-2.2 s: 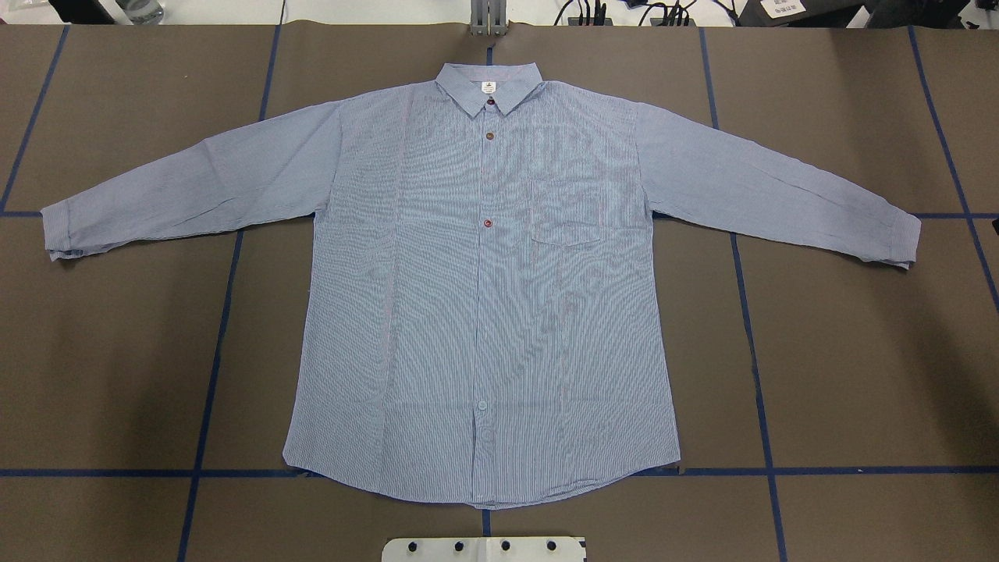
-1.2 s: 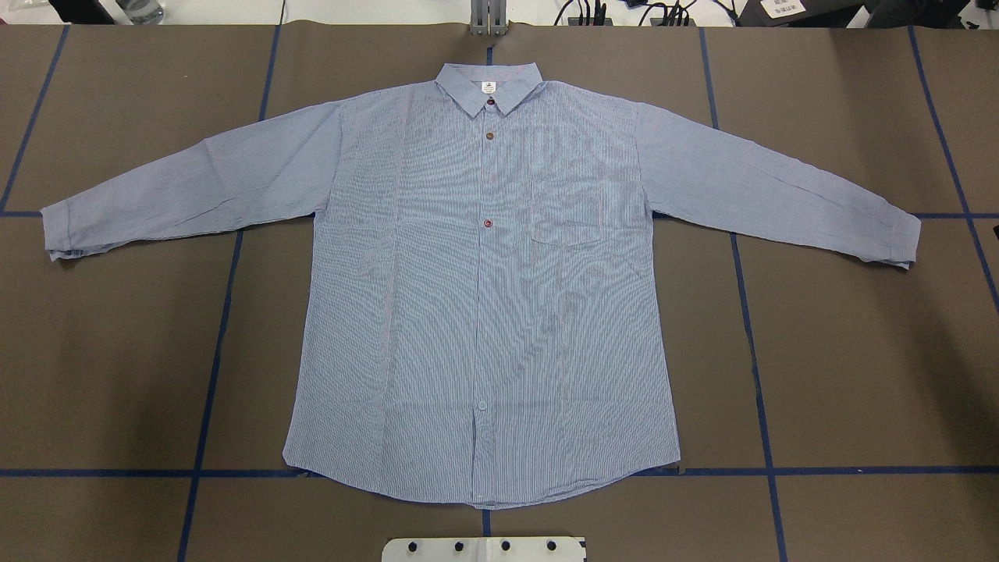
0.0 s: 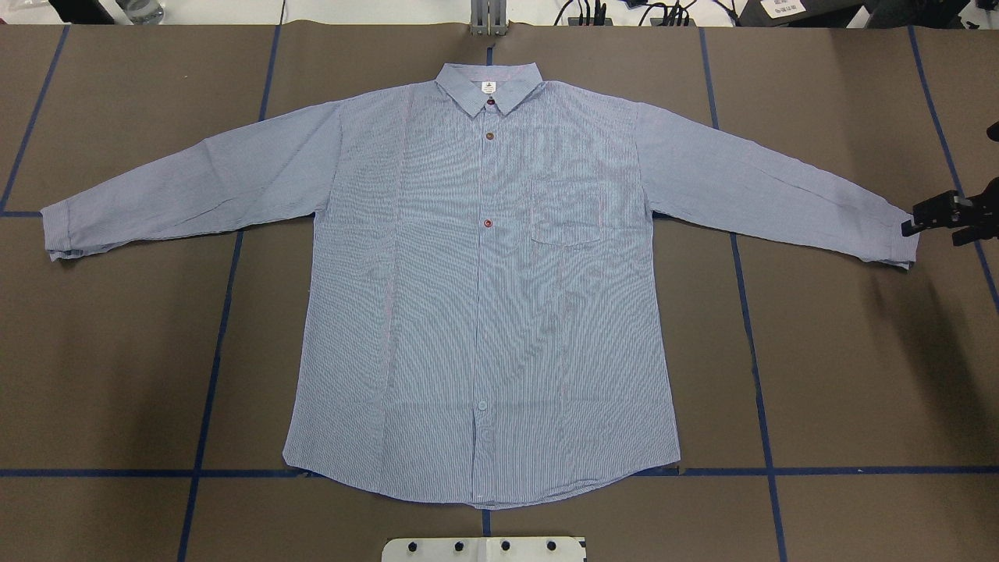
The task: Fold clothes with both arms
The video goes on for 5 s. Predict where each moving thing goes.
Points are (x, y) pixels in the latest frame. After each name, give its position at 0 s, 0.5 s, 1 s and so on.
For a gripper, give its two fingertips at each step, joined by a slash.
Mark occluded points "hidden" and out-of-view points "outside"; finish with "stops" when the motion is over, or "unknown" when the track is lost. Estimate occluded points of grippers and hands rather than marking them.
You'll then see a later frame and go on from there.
light blue striped shirt: (484, 275) (484, 275) (484, 275) (484, 275) (484, 275) (484, 275) (482, 275) (472, 275) (460, 278) (451, 280) (446, 281)
robot's right gripper: (904, 232)/(953, 240) (884, 238)/(930, 250) (884, 241)/(924, 253) (885, 245)/(924, 258) (889, 249)/(918, 259) (900, 252)/(901, 253) (876, 230)/(876, 230) (725, 171)/(725, 171) (595, 132)/(595, 132) (479, 121)/(479, 122) (438, 135)/(438, 135)

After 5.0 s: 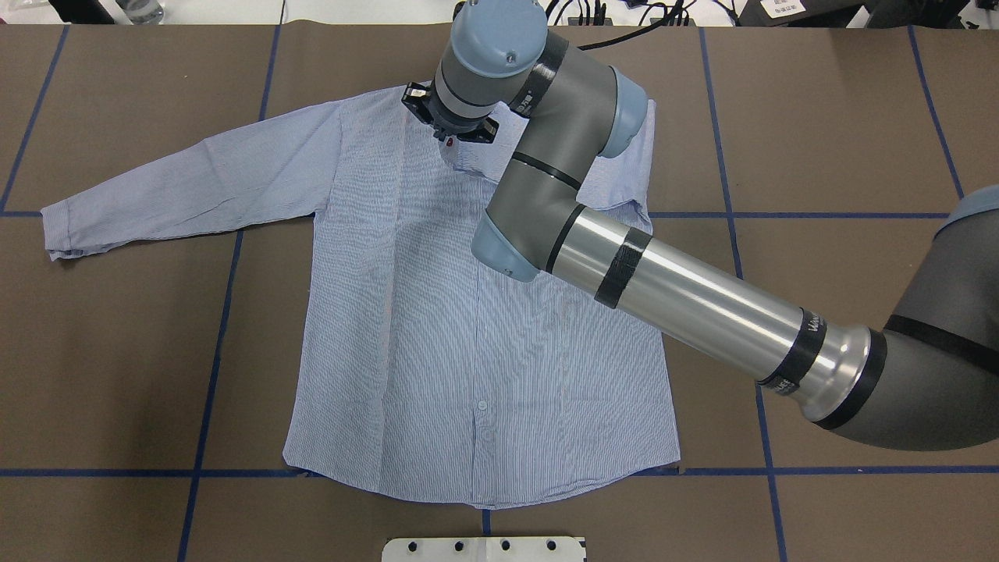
robot's left gripper: outside outside outside outside outside outside outside/(27, 191) outside/(40, 200) (13, 238)/(56, 224) (28, 244)/(71, 228) (35, 250)/(71, 236)
robot's right gripper: (439, 134)/(440, 134) (420, 141)/(420, 141) (410, 141)/(411, 142) (363, 129)/(394, 147) (343, 119)/(392, 154) (430, 149)/(477, 184) (491, 151)/(545, 194) (504, 153)/(558, 197) (511, 159)/(564, 201) (517, 162)/(569, 204) (518, 162)/(571, 204)

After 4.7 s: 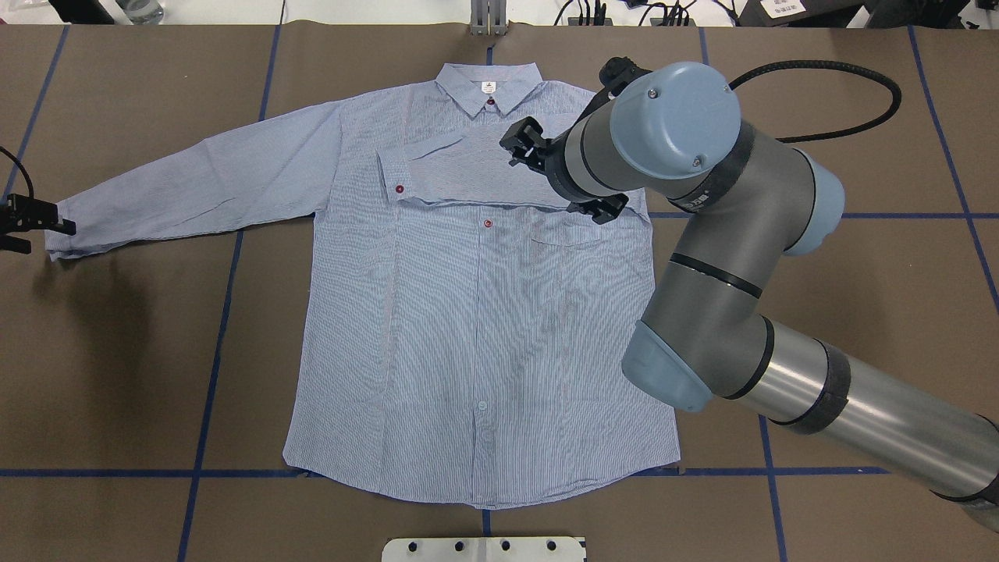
light blue striped shirt: (445, 281) (445, 281) (448, 281) (452, 281) (462, 282) (477, 287) (484, 290) stops
robot's left gripper: (31, 247)/(73, 231) (36, 252)/(70, 238) (62, 252)/(64, 251) (91, 225)/(91, 225) (206, 124)/(206, 123) (413, 135)/(413, 135) (512, 161)/(513, 160) (544, 189)/(544, 189) (562, 201)/(569, 197) (567, 203)/(616, 173) (542, 209)/(594, 178)
robot's right gripper: (517, 162)/(569, 204) (519, 162)/(571, 204) (518, 160)/(570, 202) (540, 137)/(591, 182) (617, 115)/(669, 158) (683, 128)/(735, 168) (720, 143)/(774, 181) (724, 145)/(777, 183) (725, 146)/(778, 183) (732, 153)/(784, 191) (722, 203)/(776, 241)

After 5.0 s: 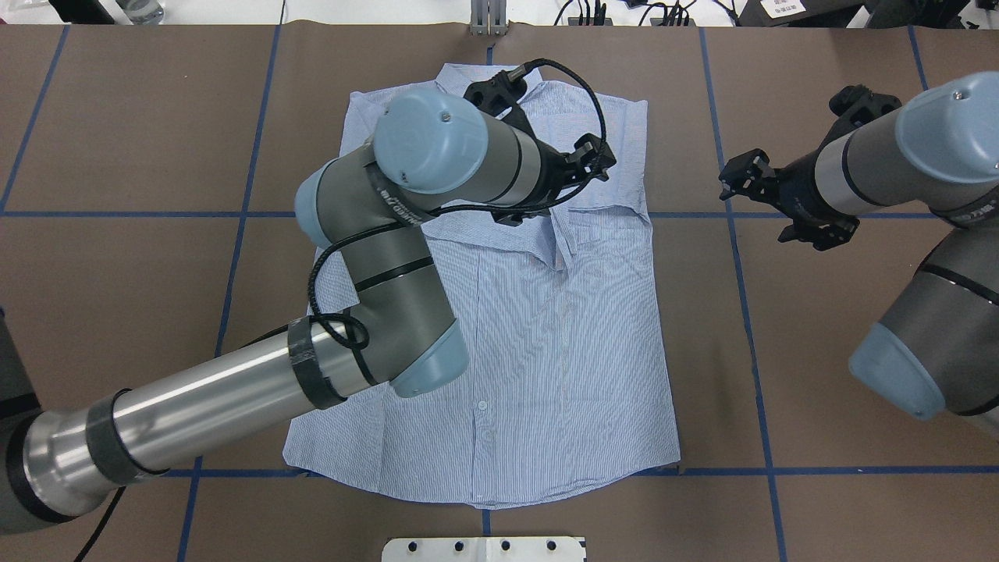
robot's left gripper: (546, 208)/(598, 177) (453, 210)/(503, 187) (397, 202)/(446, 180) (392, 204)/(440, 183) (390, 206)/(438, 184) (389, 206)/(437, 185) (389, 206)/(437, 185) (388, 208)/(436, 185) (354, 268)/(402, 246) (299, 388)/(346, 367) (274, 438)/(318, 418)
robot's right gripper: (723, 199)/(777, 237) (668, 297)/(722, 334) (642, 404)/(693, 445) (647, 440)/(698, 480) (651, 443)/(693, 481) (654, 445)/(689, 476) (664, 448)/(686, 469) (675, 456)/(675, 456) (675, 446)/(676, 447) stops

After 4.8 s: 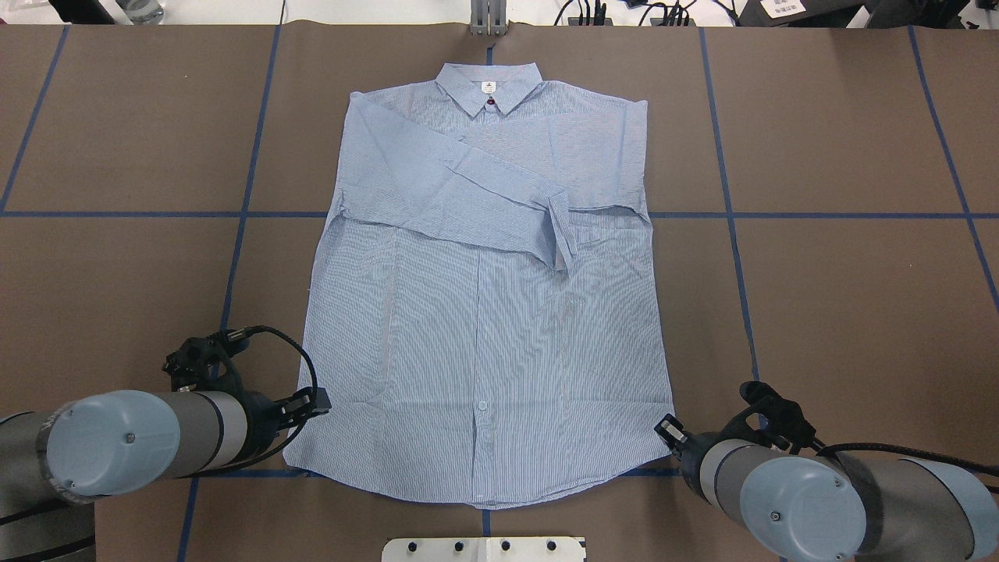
light blue striped shirt: (485, 292) (485, 292) (485, 292) (485, 292) (485, 292) (485, 297) (485, 304) (483, 274) (480, 232) (484, 212) (482, 199)
robot's left gripper: (279, 426)/(325, 405) (273, 454)/(313, 435) (276, 460)/(310, 444) (280, 461)/(306, 448) (295, 456)/(296, 456) (281, 465)/(282, 464) (281, 481)/(281, 481) (288, 393)/(289, 393) (275, 268)/(276, 267) (288, 195)/(288, 195) (282, 134)/(283, 134)
robot's right gripper: (676, 446)/(677, 446) (676, 446)/(677, 447) (676, 446)/(677, 446) (676, 446)/(677, 446) (676, 445)/(676, 446) (682, 444)/(682, 445) (703, 441)/(703, 441) (699, 385)/(699, 385) (679, 296)/(680, 296) (685, 224)/(685, 224) (681, 163)/(682, 163)

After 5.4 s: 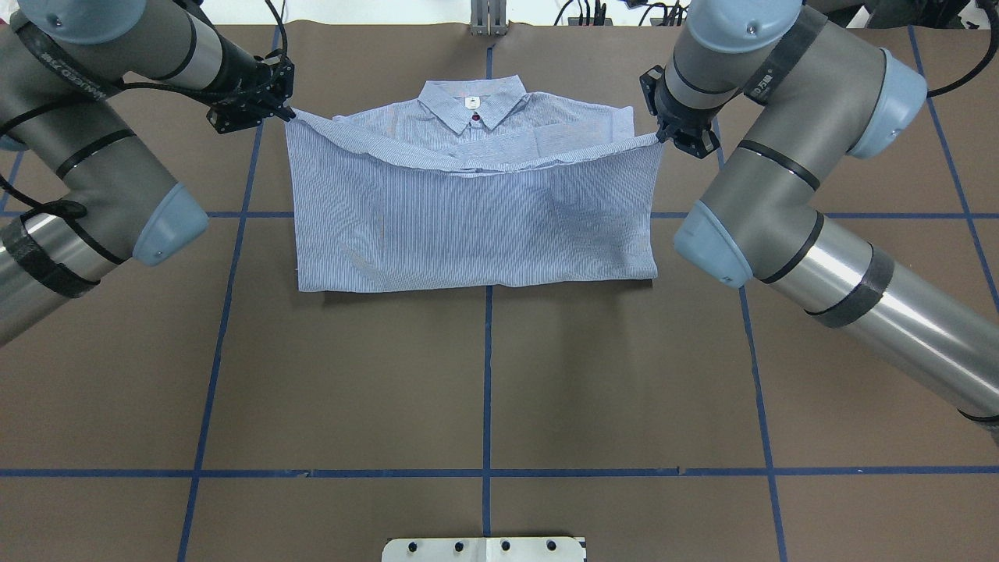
robot's left gripper: (288, 115)/(288, 115) (298, 105)/(298, 105) (308, 102)/(308, 101) (310, 97)/(312, 95) (303, 96)/(320, 83) (286, 106)/(302, 93) (281, 104)/(298, 91) stops
robot's right gripper: (664, 136)/(664, 137) (658, 126)/(659, 126) (648, 127)/(649, 127) (638, 121)/(640, 123) (622, 101)/(642, 124) (638, 202)/(666, 229) (639, 253)/(670, 285) (623, 259)/(652, 290) (615, 266)/(636, 288) (624, 278)/(624, 278) (634, 270)/(635, 270)

